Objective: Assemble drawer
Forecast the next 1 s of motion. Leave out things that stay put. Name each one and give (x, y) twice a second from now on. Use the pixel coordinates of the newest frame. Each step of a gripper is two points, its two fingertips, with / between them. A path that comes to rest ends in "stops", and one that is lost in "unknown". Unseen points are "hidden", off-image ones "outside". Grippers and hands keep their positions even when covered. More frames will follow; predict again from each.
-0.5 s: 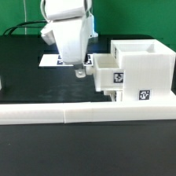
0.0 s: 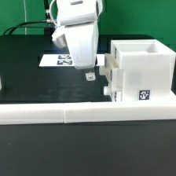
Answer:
white drawer with knob: (131, 71) (137, 71) (136, 71)
gripper: (91, 78)/(92, 66) (102, 79)/(103, 67) (79, 76)/(85, 65)

